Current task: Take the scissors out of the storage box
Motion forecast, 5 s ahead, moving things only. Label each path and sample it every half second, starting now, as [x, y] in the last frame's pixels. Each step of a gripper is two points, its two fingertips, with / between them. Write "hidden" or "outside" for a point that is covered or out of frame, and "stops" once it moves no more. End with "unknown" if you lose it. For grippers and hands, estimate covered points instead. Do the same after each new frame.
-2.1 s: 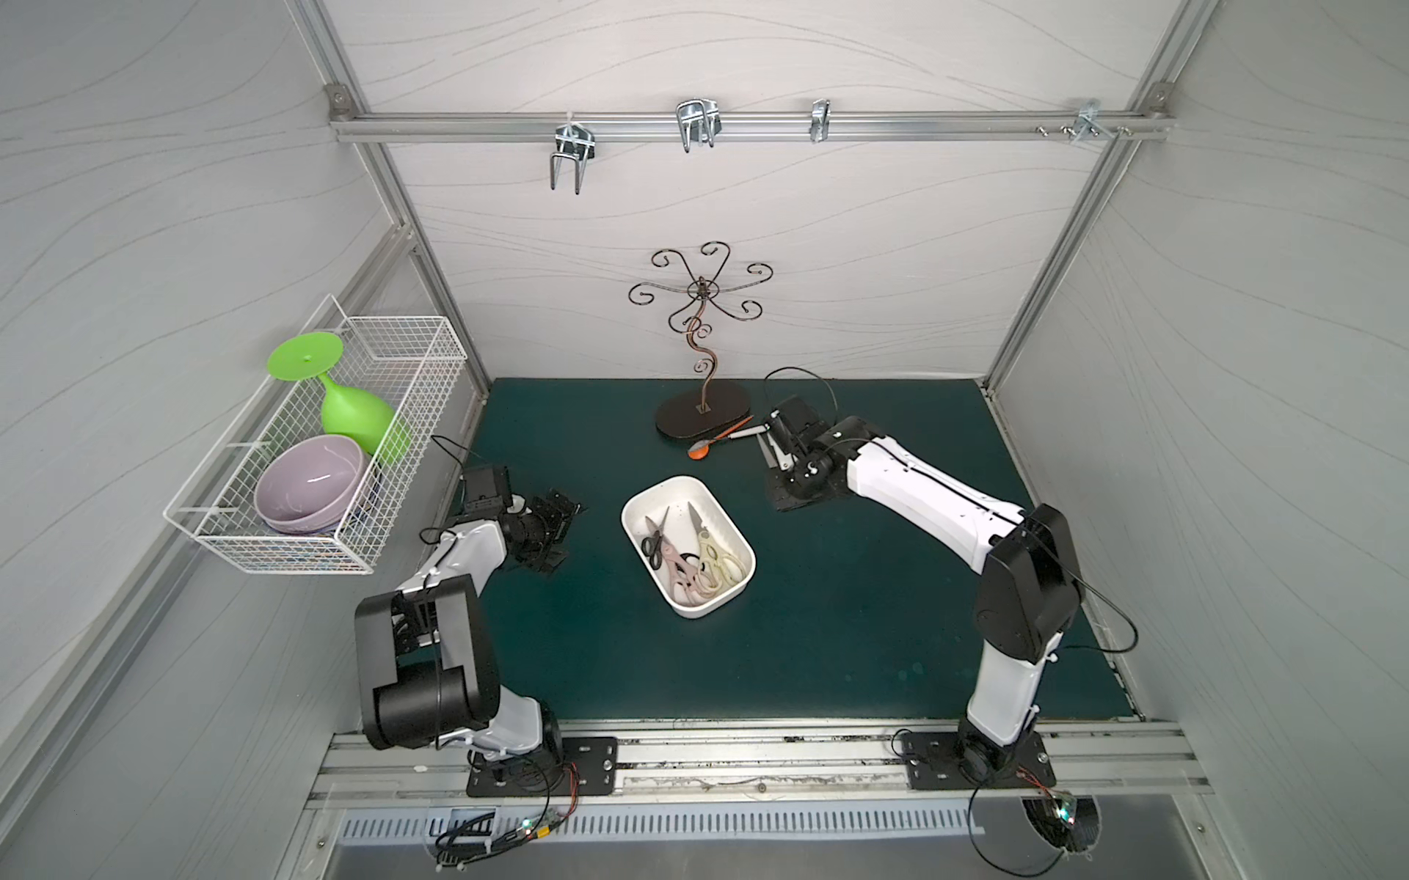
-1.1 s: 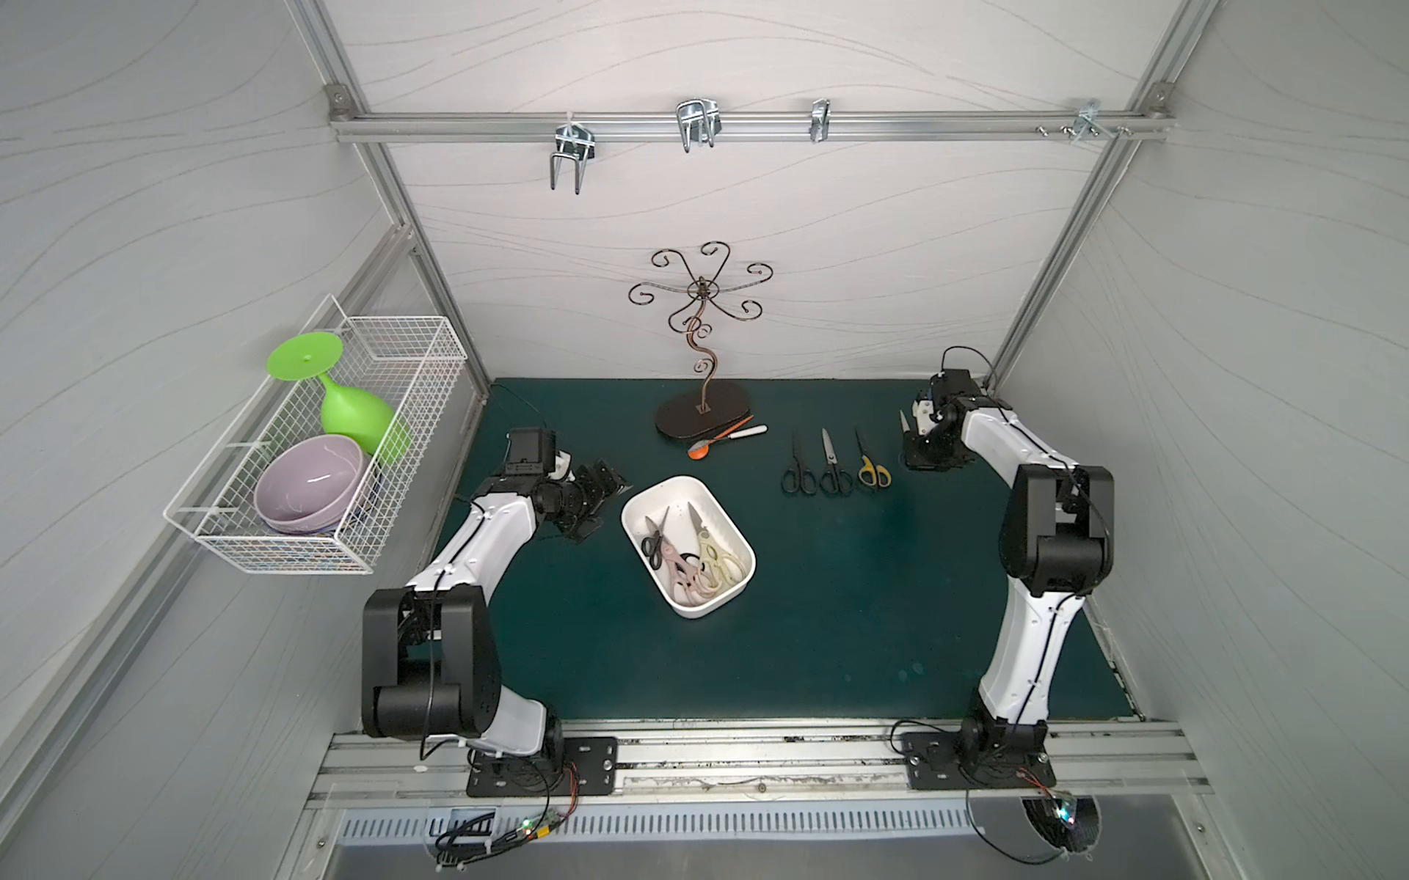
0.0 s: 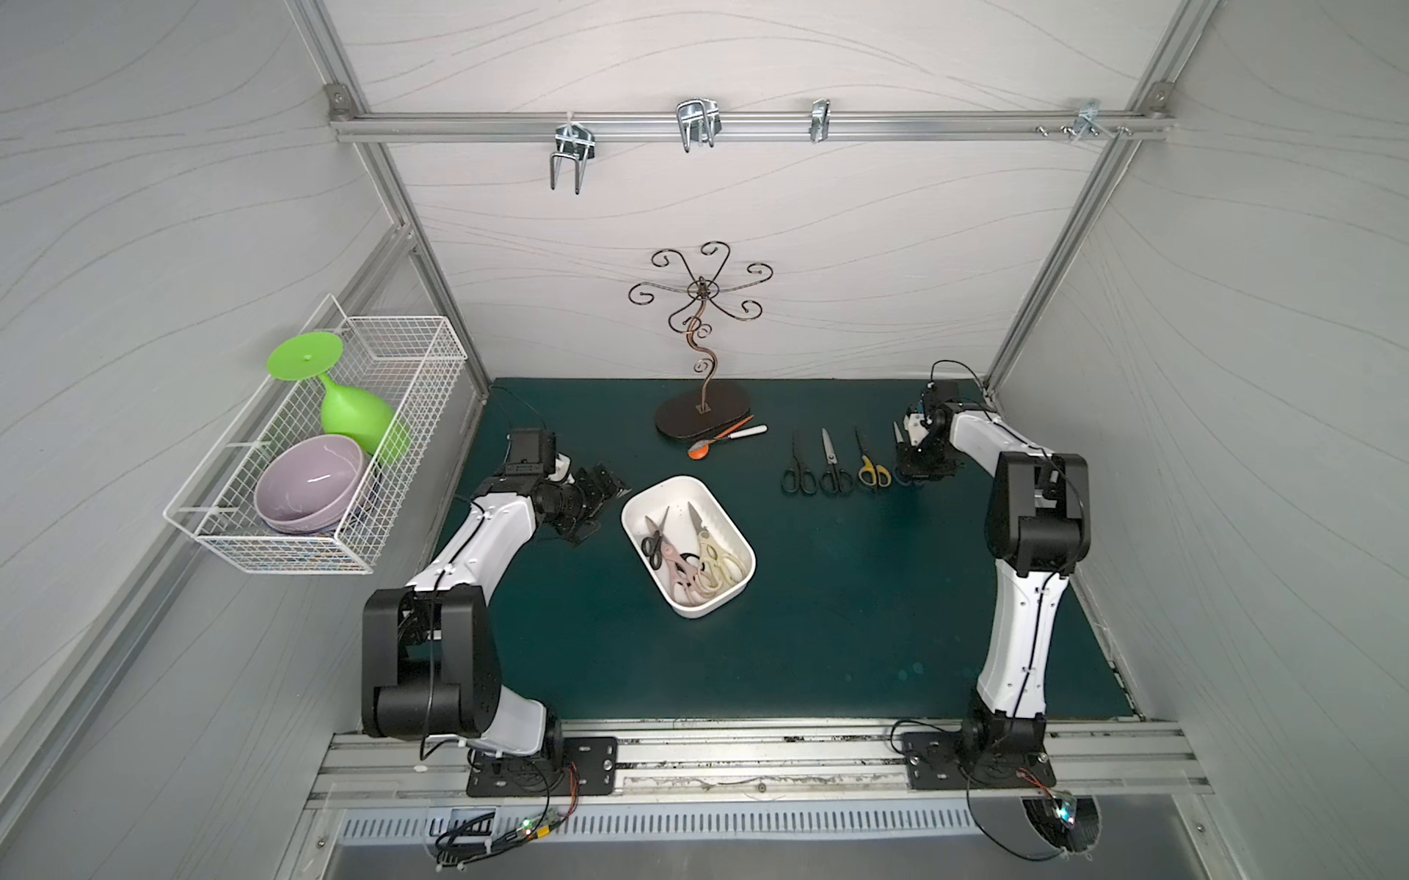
right gripper: [896, 462]/[911, 460] [896, 460]/[916, 458] [839, 432]/[857, 430] [745, 480]/[761, 472] [702, 552]/[720, 543] stops

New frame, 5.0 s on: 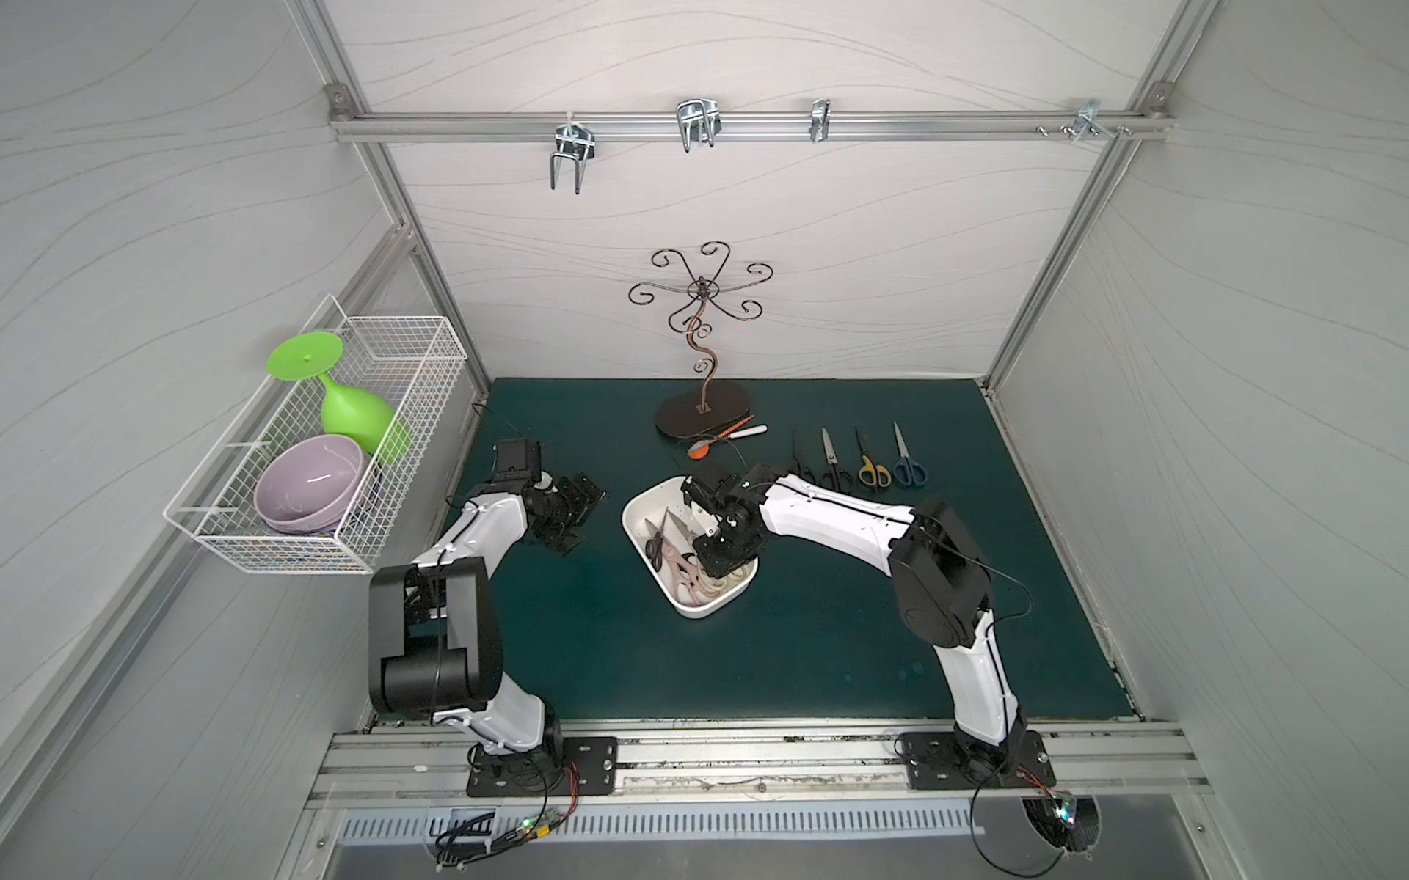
cream kitchen scissors: [711, 554] [711, 554] [711, 554] [711, 554] [709, 550] [702, 539] [722, 520] [788, 512] [805, 536] [802, 546] [795, 552]
right gripper: [696, 557]/[715, 548] [697, 558]/[717, 549] [698, 560]/[716, 551] [702, 559]/[713, 552] [702, 552]/[713, 546] [698, 541]/[709, 535] [717, 524]/[728, 518] [781, 517]/[792, 510] [796, 543]/[807, 538] [793, 551]/[804, 546] [782, 559]/[799, 554]

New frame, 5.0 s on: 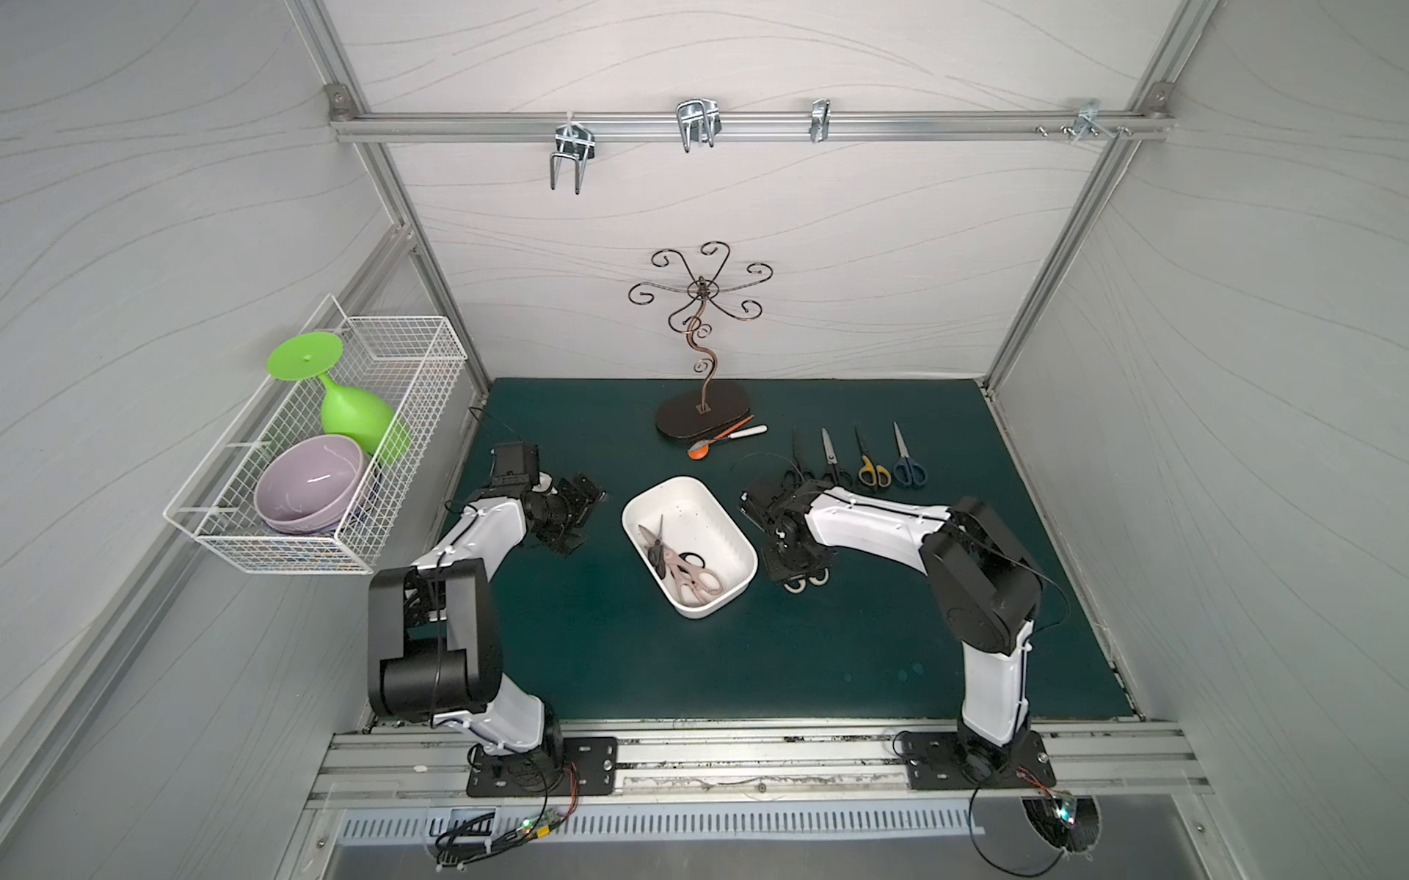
right gripper: [782, 559]/[799, 554] [777, 541]/[797, 537] [804, 543]/[819, 537] [802, 551]/[817, 545] [802, 558]/[815, 554] [805, 567]/[819, 562] [808, 569]/[822, 565] [774, 556]/[790, 549] [706, 546]/[722, 540] [693, 560]/[711, 553] [691, 566]/[709, 558]

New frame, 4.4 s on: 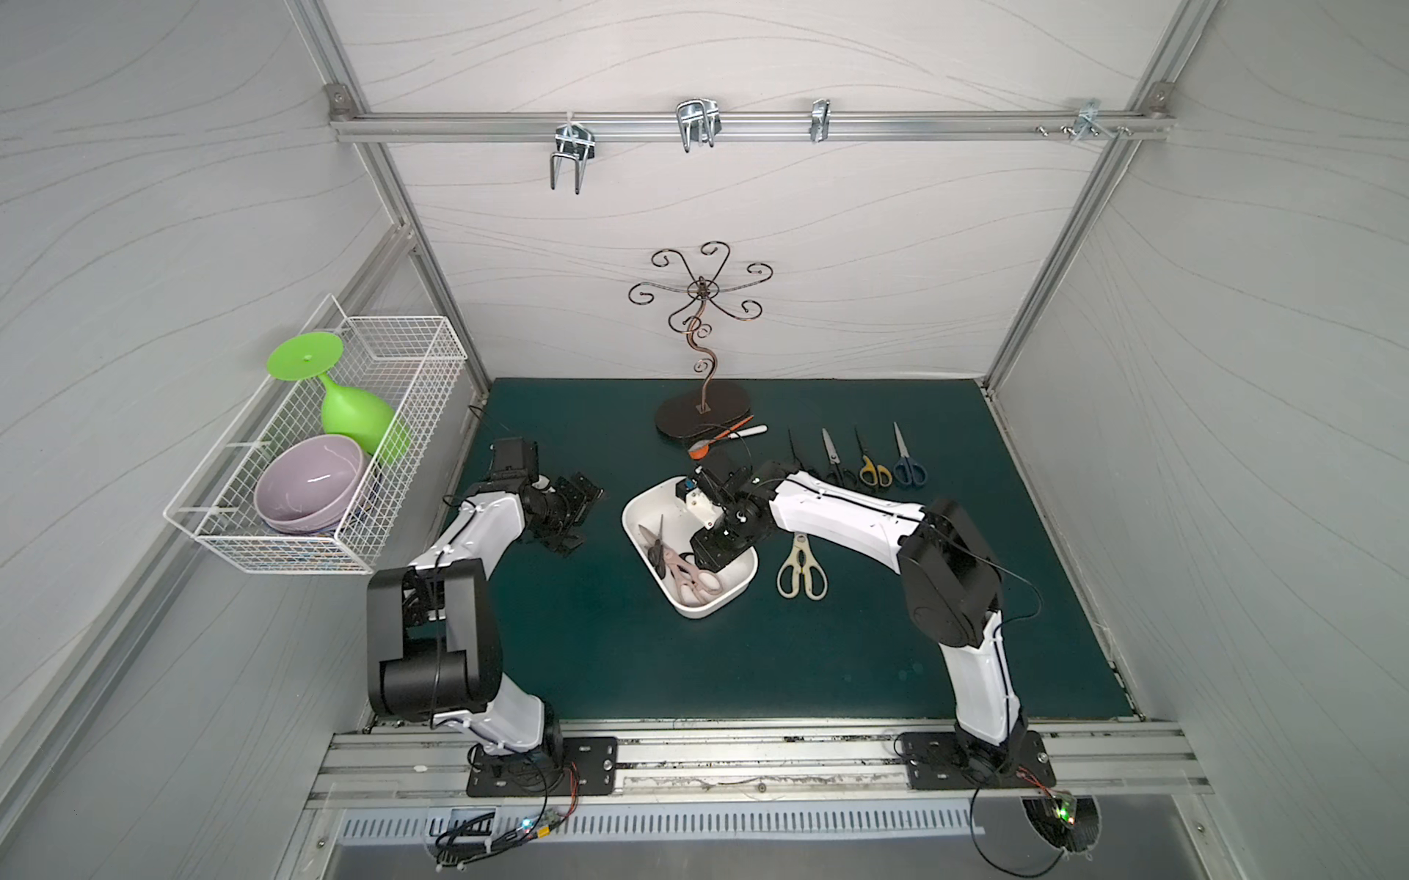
pink kitchen scissors: [683, 568] [683, 568] [683, 568] [684, 566] [687, 564] [688, 563] [685, 565] [683, 570] [680, 539] [746, 509] [820, 510]
left gripper: [599, 486]/[605, 495] [599, 481]/[605, 490] [599, 476]/[605, 485] [600, 477]/[607, 485] [601, 477]/[608, 486] [600, 480]/[607, 488] [599, 484]/[605, 493] [601, 486]/[608, 495] [601, 488]/[608, 497] [637, 471]/[644, 480] [663, 468]/[669, 477]
right gripper: [694, 559]/[711, 552] [692, 565]/[709, 557] [690, 571]/[707, 562] [685, 571]/[701, 562] [686, 568]/[702, 560] [688, 564]/[704, 557] [685, 563]/[702, 557] [689, 576]/[702, 581] [698, 552]/[709, 557] [761, 526]/[772, 528] [832, 527]/[843, 524]

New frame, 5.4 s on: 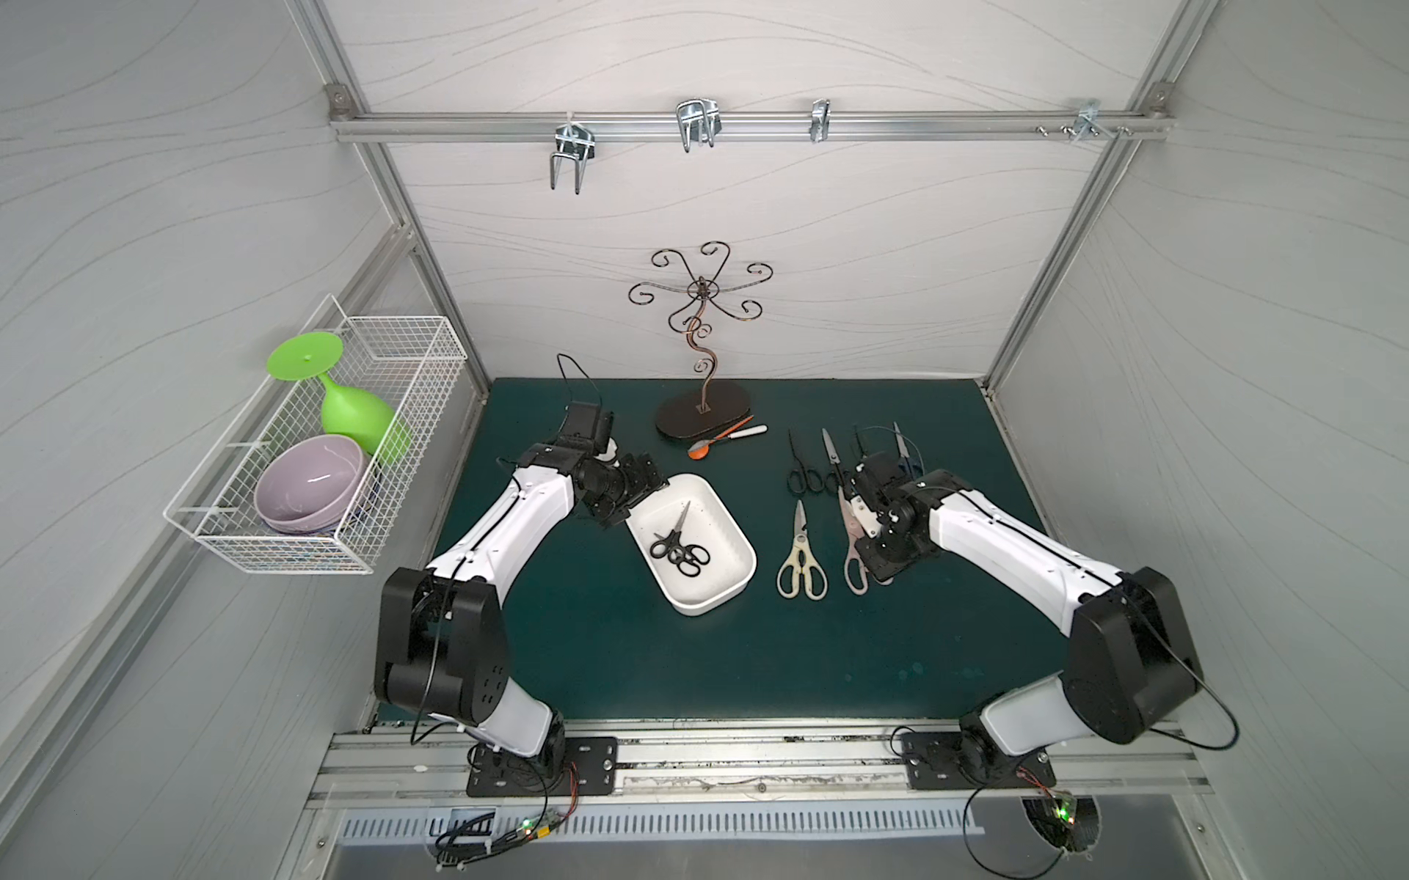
left gripper: [663, 475]/[669, 484] [658, 482]/[665, 491] [649, 484]/[656, 493] [649, 486]/[656, 495] [632, 497]/[638, 506] [647, 521]/[652, 532] [658, 508]/[663, 519] [649, 498]/[654, 508] [624, 495]/[631, 504] stops
right gripper: [865, 565]/[876, 561] [861, 576]/[872, 572] [856, 581]/[867, 576] [852, 579]/[870, 574] [834, 530]/[852, 526] [801, 521]/[819, 517] [755, 534]/[772, 529] [711, 543]/[727, 538] [682, 546]/[697, 538] stops

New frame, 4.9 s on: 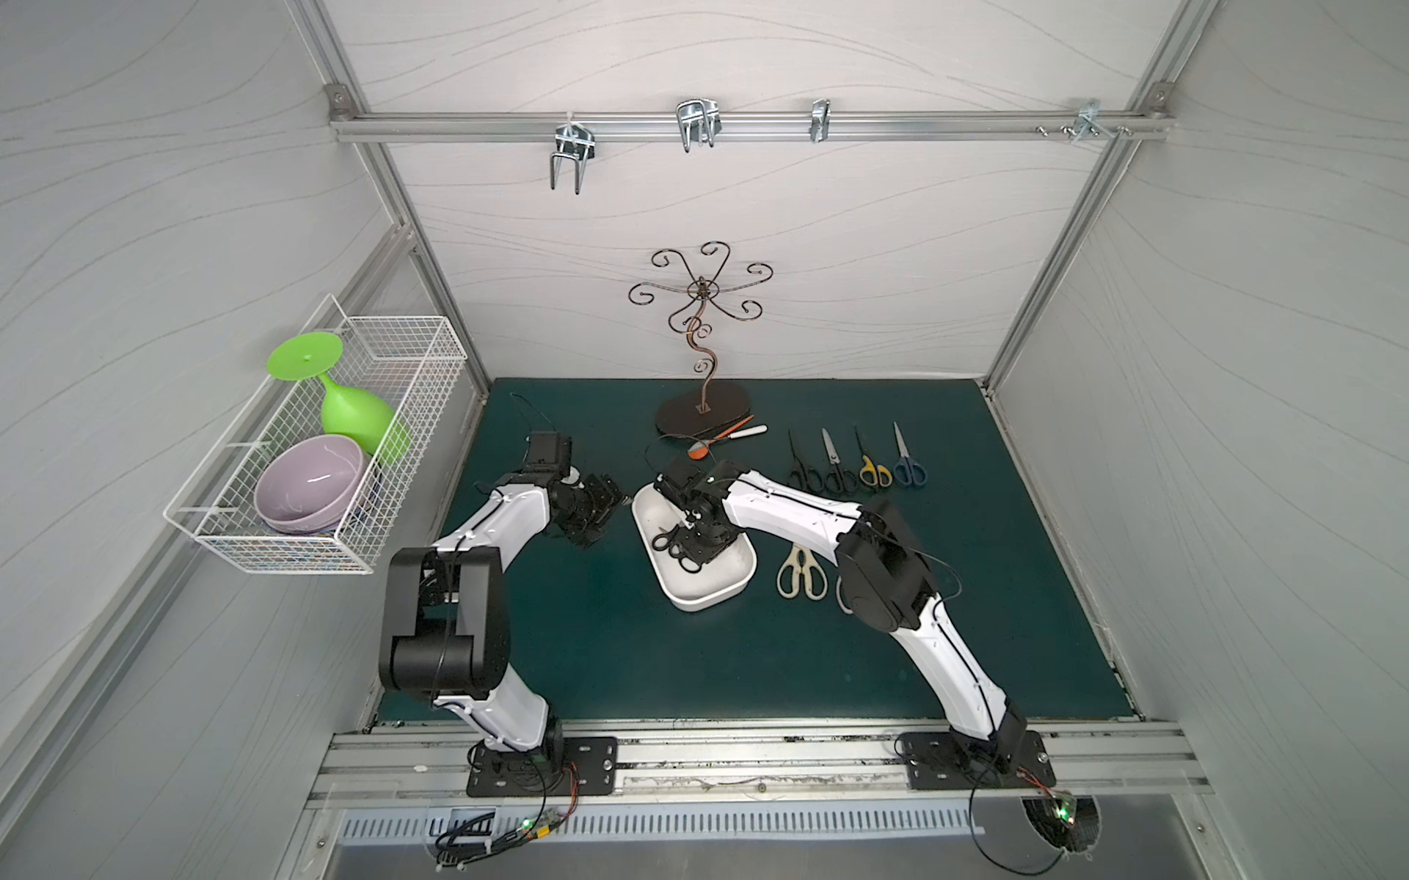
small black-handled scissors: [676, 532] [676, 532] [688, 516] [697, 509] [695, 519] [690, 534] stops
small black-handled scissors: [685, 550] [685, 550] [693, 535] [695, 528] [691, 530] [686, 534] [751, 499] [840, 516] [888, 537] [900, 550] [898, 554]
left gripper: [623, 495]/[630, 504] [623, 495]/[630, 504] [623, 491]/[631, 500] [623, 486]/[632, 495] [622, 485]/[630, 494] [619, 486]/[628, 495] [658, 475]/[667, 483] [688, 478]/[695, 488] stops
right gripper: [674, 546]/[687, 537] [676, 543]/[685, 537] [684, 529]/[693, 523] [686, 521]/[695, 515] [688, 528]/[696, 521] [693, 539]/[701, 532] [762, 508]/[771, 501] [848, 525]/[857, 518] [891, 547]/[900, 541] [899, 561]/[909, 554] [895, 563]/[908, 557]

